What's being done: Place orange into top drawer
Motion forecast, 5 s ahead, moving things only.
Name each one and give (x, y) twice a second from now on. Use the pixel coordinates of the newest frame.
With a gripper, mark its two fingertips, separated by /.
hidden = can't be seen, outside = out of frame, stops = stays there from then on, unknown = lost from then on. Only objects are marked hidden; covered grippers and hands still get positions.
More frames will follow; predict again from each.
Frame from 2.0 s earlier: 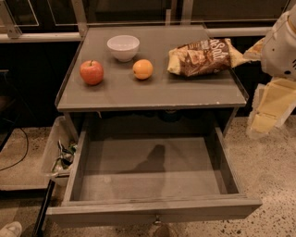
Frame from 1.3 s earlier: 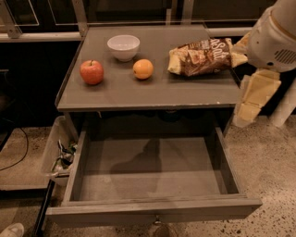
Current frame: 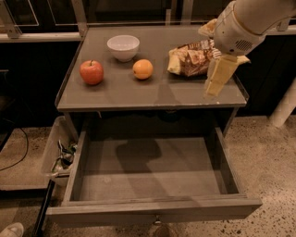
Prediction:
robot gripper: (198, 31)/(208, 97) (192, 31)/(195, 93) (188, 31)/(185, 88) (185, 33)/(181, 87) (182, 34)/(176, 87) (174, 36)/(167, 86) (160, 38)/(155, 84) (152, 41)/(149, 84) (146, 43)/(147, 85) (143, 47)/(144, 83) (138, 56)/(140, 76)

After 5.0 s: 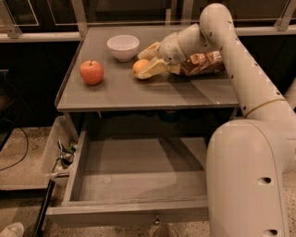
orange: (143, 69) (143, 69) (142, 69) (141, 68) (147, 69) (156, 79) (167, 103) (165, 107) (159, 118) (160, 120) (163, 122)
robot gripper: (138, 56)/(140, 76) (138, 56)/(139, 75) (137, 56)/(138, 74) (137, 55)/(138, 74) (143, 55)/(143, 77) (152, 63)/(151, 88) (165, 87)/(162, 112) (162, 91)/(159, 115) (155, 103)/(153, 126) (156, 105)/(154, 128) (158, 107)/(157, 130)

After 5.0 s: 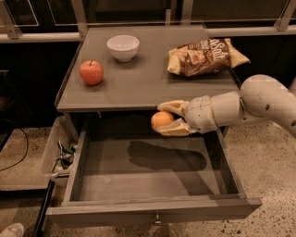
orange: (163, 122) (176, 135) (177, 152) (168, 156) (164, 158) (162, 159) (160, 160) (162, 163) (161, 163) (161, 170) (160, 175)
robot gripper: (158, 107)/(157, 130) (171, 119)/(170, 143) (173, 137)/(172, 161) (164, 142)/(163, 164) (159, 145)/(158, 166) (156, 146)/(156, 167) (154, 148)/(154, 168) (155, 150)/(156, 172) (155, 150)/(155, 172) (155, 152)/(158, 182) (158, 141)/(164, 193)

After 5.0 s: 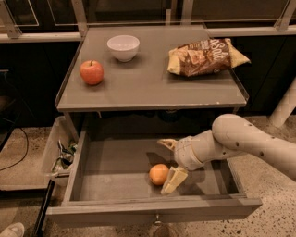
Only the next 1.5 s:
robot gripper: (158, 141)/(164, 193) (166, 133)/(173, 193) (189, 122)/(198, 186) (208, 112)/(217, 179)

